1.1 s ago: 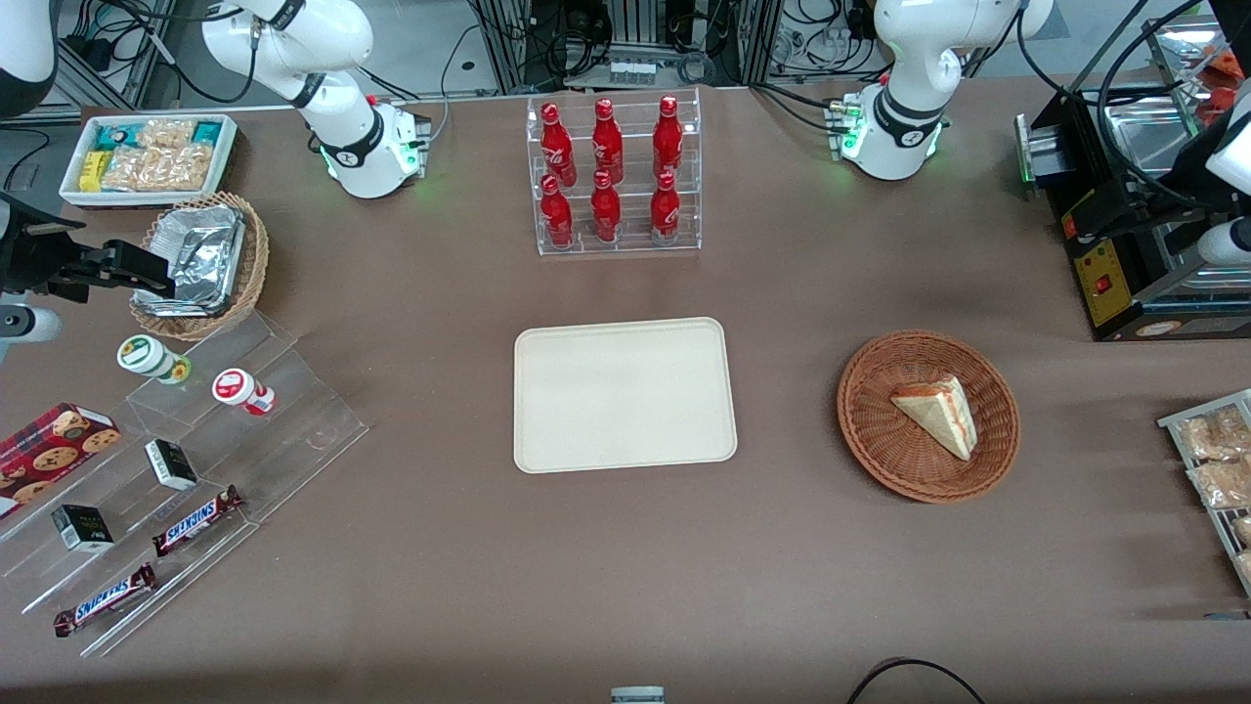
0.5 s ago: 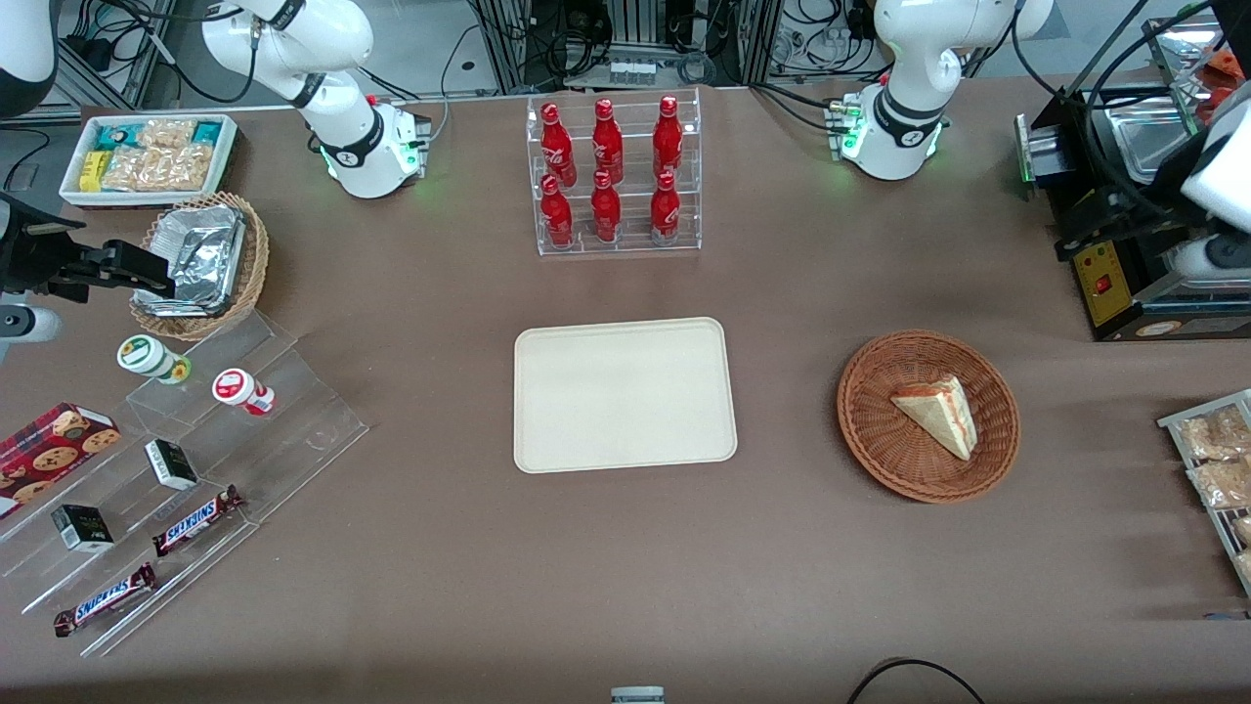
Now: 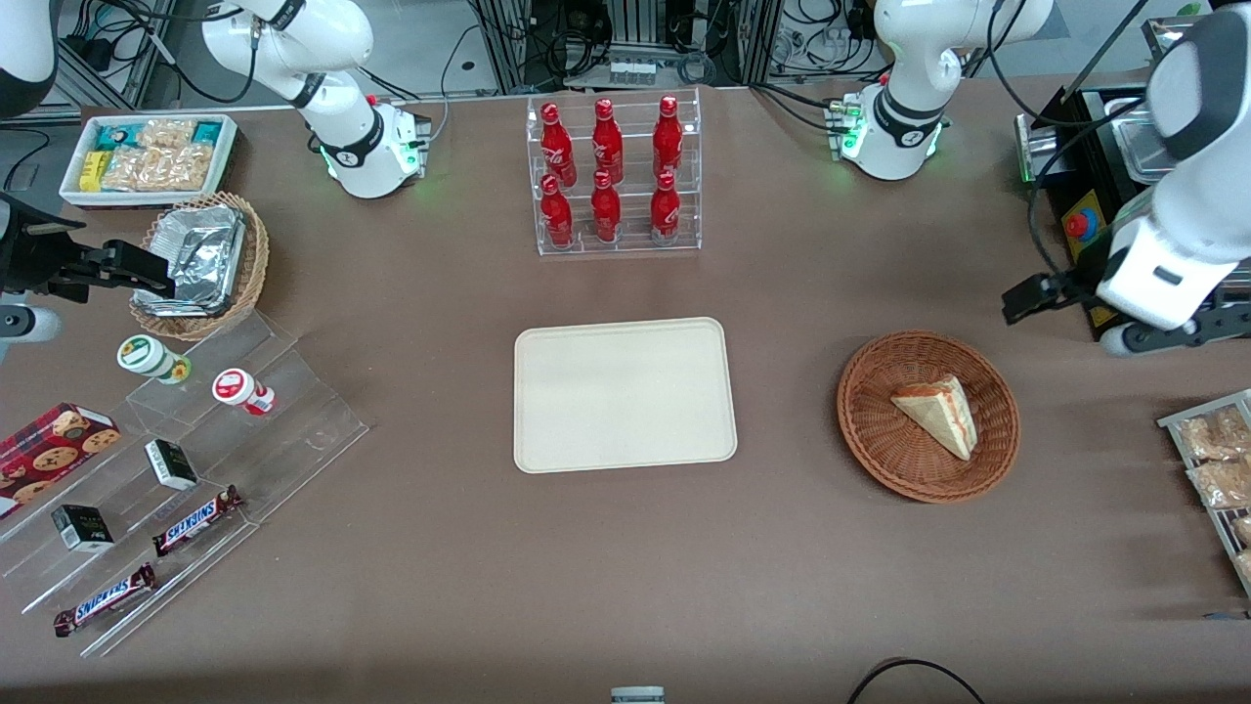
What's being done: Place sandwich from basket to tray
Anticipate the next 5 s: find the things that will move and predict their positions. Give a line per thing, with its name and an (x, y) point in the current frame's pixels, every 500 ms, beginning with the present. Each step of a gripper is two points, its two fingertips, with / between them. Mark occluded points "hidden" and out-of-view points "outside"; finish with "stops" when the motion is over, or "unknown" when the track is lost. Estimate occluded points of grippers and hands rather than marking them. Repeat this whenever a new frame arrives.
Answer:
triangular sandwich: (938, 415) (938, 415) (938, 415) (938, 415) (938, 415) (944, 416) (949, 418) (896, 411) (837, 403) (761, 395) (673, 388)
gripper: (1010, 317)/(1080, 303) (968, 362)/(1020, 334) (951, 365)/(996, 333) (945, 389)/(983, 354) (939, 412)/(973, 376) (933, 413)/(958, 385) (947, 407)/(956, 398) (950, 404)/(957, 398) (847, 373)/(856, 369) (740, 354)/(749, 352) (635, 353)/(644, 352)

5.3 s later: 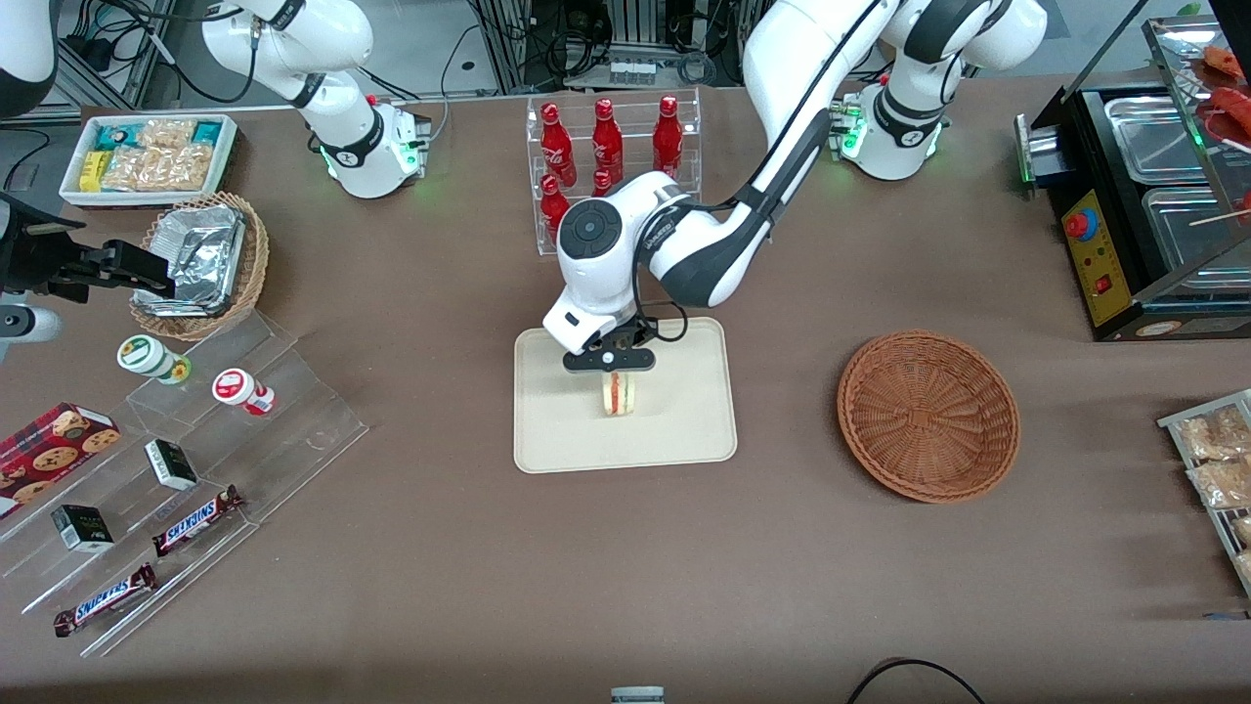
gripper: (614, 351)/(623, 351) (612, 366)/(620, 365) (601, 368)/(632, 367) (585, 363)/(641, 356) (637, 362)/(700, 344) (769, 383)/(830, 347) (890, 389)/(951, 348) (1008, 356)/(1073, 320) (1040, 316)/(1115, 295) (1057, 277)/(1134, 267) (1065, 286)/(1144, 275)

